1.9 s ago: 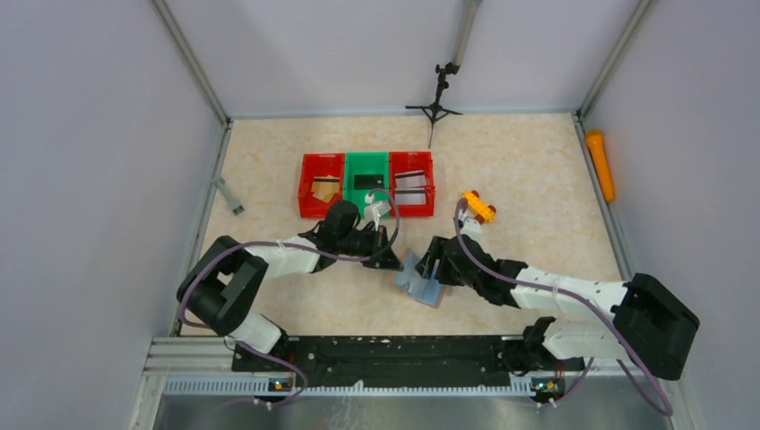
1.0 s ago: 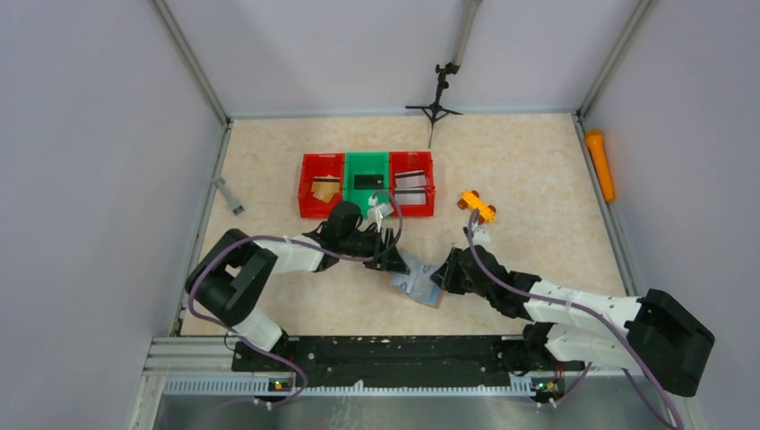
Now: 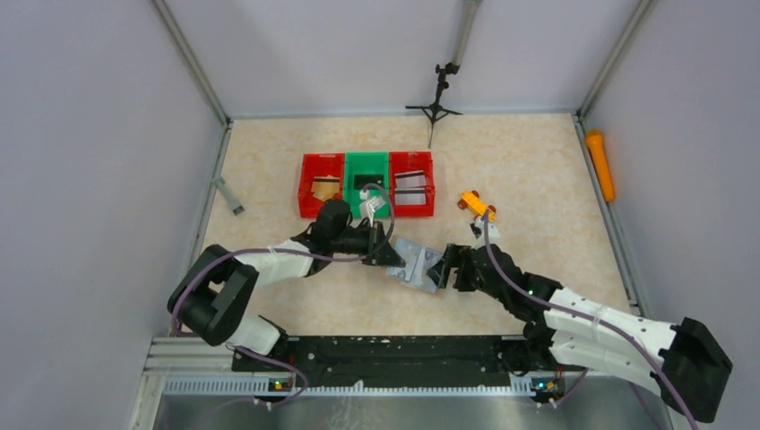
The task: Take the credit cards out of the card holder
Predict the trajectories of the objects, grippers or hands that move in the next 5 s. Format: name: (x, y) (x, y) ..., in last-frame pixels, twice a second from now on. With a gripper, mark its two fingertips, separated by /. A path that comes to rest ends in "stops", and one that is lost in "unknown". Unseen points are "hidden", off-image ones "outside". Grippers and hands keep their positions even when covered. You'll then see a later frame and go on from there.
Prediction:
blue and brown card holder: (416, 265) (417, 252) (414, 242) (421, 244) (424, 246) (427, 250) stops
silver credit card: (429, 270) (432, 255) (430, 243) (436, 245) (439, 247) (443, 250) (440, 252) (438, 255) stops
robot's left gripper: (404, 263)/(405, 263) (405, 249)/(405, 249) (402, 240)/(402, 240) (406, 245)/(406, 245) (408, 246)/(408, 246) (387, 233)/(396, 231) (413, 261)/(418, 262) (418, 255)/(423, 255) (423, 252)/(427, 252) (426, 251)/(426, 251) (420, 250)/(420, 250)
robot's right gripper: (429, 271)/(454, 271) (434, 254)/(456, 254) (439, 258)/(460, 259) (431, 254)/(446, 255) (442, 250)/(442, 250) (444, 253)/(445, 253) (443, 256)/(444, 256) (439, 258)/(440, 259) (439, 259)/(439, 260) (440, 257)/(440, 257) (443, 254)/(443, 254)

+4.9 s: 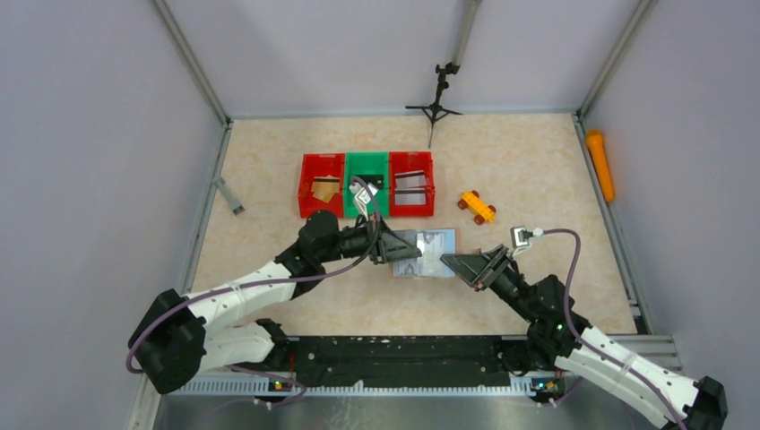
blue and brown card holder: (424, 253) (428, 252) (428, 252) (427, 251) (439, 251) (450, 254) (464, 260) (473, 275) stops
silver credit card: (435, 253) (426, 252) (428, 252) (431, 251) (428, 254) (396, 285) (386, 296) stops
robot's left gripper: (421, 250)/(421, 250) (415, 249)/(415, 249) (418, 250)/(419, 249) (422, 248)/(422, 248) (414, 246)/(414, 246) (407, 246)/(407, 246) (366, 267)/(396, 269) (358, 273)/(388, 278) (353, 285)/(381, 289) (347, 294)/(374, 296) (342, 296)/(359, 296)
robot's right gripper: (442, 254)/(442, 255) (446, 254)/(446, 254) (445, 254)/(445, 254) (445, 253)/(445, 253) (452, 253)/(452, 253) (461, 255)/(461, 255) (473, 262)/(473, 262) (481, 267)/(504, 280) (470, 255)/(499, 263) (420, 277)/(433, 272) (398, 276)/(399, 275)

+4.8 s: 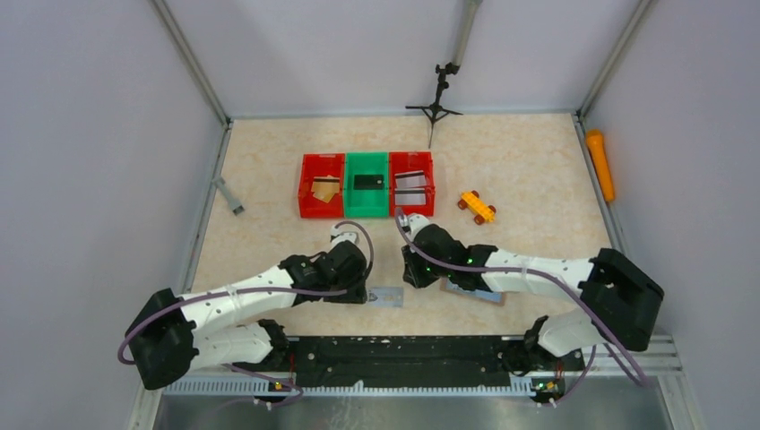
silver credit card: (386, 296) (383, 301) (380, 306) (378, 310) (378, 310) (382, 323) (385, 336) stops
robot's left gripper: (346, 296)/(364, 297) (341, 293)/(358, 292) (349, 297)/(365, 297) (358, 286)/(378, 290) (370, 284)/(382, 287) (381, 302)/(389, 305) (377, 317)/(386, 321) (370, 307)/(380, 310) (387, 346)/(387, 346) stops
robot's right gripper: (404, 277)/(406, 276) (393, 284)/(394, 283) (389, 313)/(390, 312) (407, 296)/(410, 295) (434, 288)/(436, 287) (433, 293)/(435, 292) (423, 305)/(428, 301) (415, 324)/(429, 314) (408, 306)/(420, 300) (401, 316)/(412, 312) (393, 322)/(403, 319)

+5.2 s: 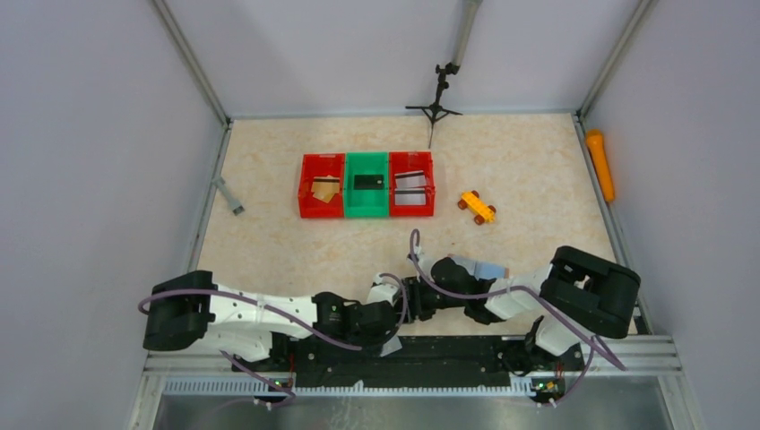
silver credit card: (385, 337) (385, 337) (389, 339) (394, 340) (398, 325) (403, 258) (407, 185) stops
robot's left gripper: (381, 349)/(381, 349) (381, 349)/(381, 349) (385, 351)/(385, 351) (390, 356)/(390, 356) (381, 346)/(382, 346) (367, 283)/(376, 284) (353, 249)/(363, 250) (346, 229)/(355, 229) (342, 229)/(351, 229) (341, 229)/(351, 229) (351, 232)/(362, 233)
robot's right gripper: (386, 319)/(395, 316) (384, 319)/(393, 316) (385, 324)/(393, 323) (390, 331)/(392, 331) (393, 323)/(393, 324) (406, 248)/(406, 248) (411, 175)/(411, 174) (411, 163)/(411, 163) (407, 169)/(407, 169) (402, 175)/(403, 165) (413, 172)/(419, 159)

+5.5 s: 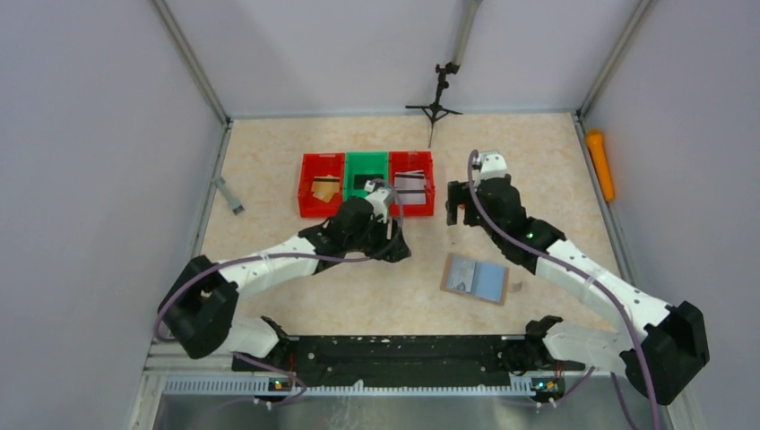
blue and brown card holder: (475, 279) (473, 277) (471, 274) (468, 271) (466, 269) (464, 266) (462, 264) (462, 259) (465, 252) (467, 246) (465, 244)
robot's left gripper: (393, 249)/(410, 253) (428, 261)/(446, 267) (435, 271)/(451, 277) (438, 271)/(451, 274) (439, 272)/(443, 272) (444, 270)/(444, 270) (440, 269)/(440, 269) (440, 263)/(440, 263) (443, 260)/(443, 260) stops
robot's right gripper: (448, 203)/(481, 198) (476, 258)/(507, 270) (486, 279)/(514, 298) (484, 278)/(495, 286) (483, 279)/(489, 282) (473, 275)/(489, 283) (467, 266)/(485, 272) (458, 258)/(469, 260) (456, 259)/(464, 260) (458, 253)/(463, 253) (459, 253)/(461, 254)

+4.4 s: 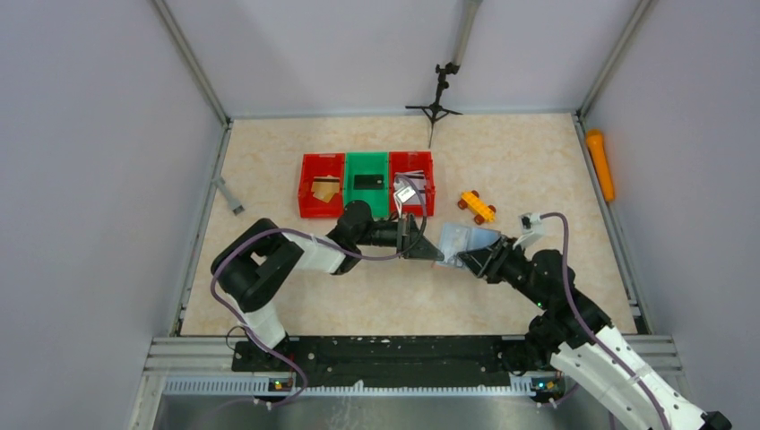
blue and brown card holder: (468, 246) (465, 244) (463, 243) (457, 272) (452, 301) (452, 301) (441, 296) (435, 290) (432, 284) (431, 278) (431, 271)
robot's left gripper: (444, 257)/(444, 257) (442, 257)/(442, 257) (440, 256)/(440, 256) (446, 266)/(446, 266) (434, 258)/(439, 260) (426, 267)/(434, 270) (427, 278)/(435, 281) (426, 272)/(439, 277) (415, 264)/(432, 268) (424, 259)/(433, 265) (424, 255)/(425, 256)
robot's right gripper: (458, 254)/(463, 254) (460, 254)/(462, 254) (458, 250)/(458, 250) (448, 258)/(448, 258) (449, 268)/(469, 273) (467, 282)/(496, 298) (461, 293)/(465, 295) (457, 287)/(457, 287) (450, 281)/(450, 281) (442, 273)/(442, 273) (444, 260)/(444, 260)

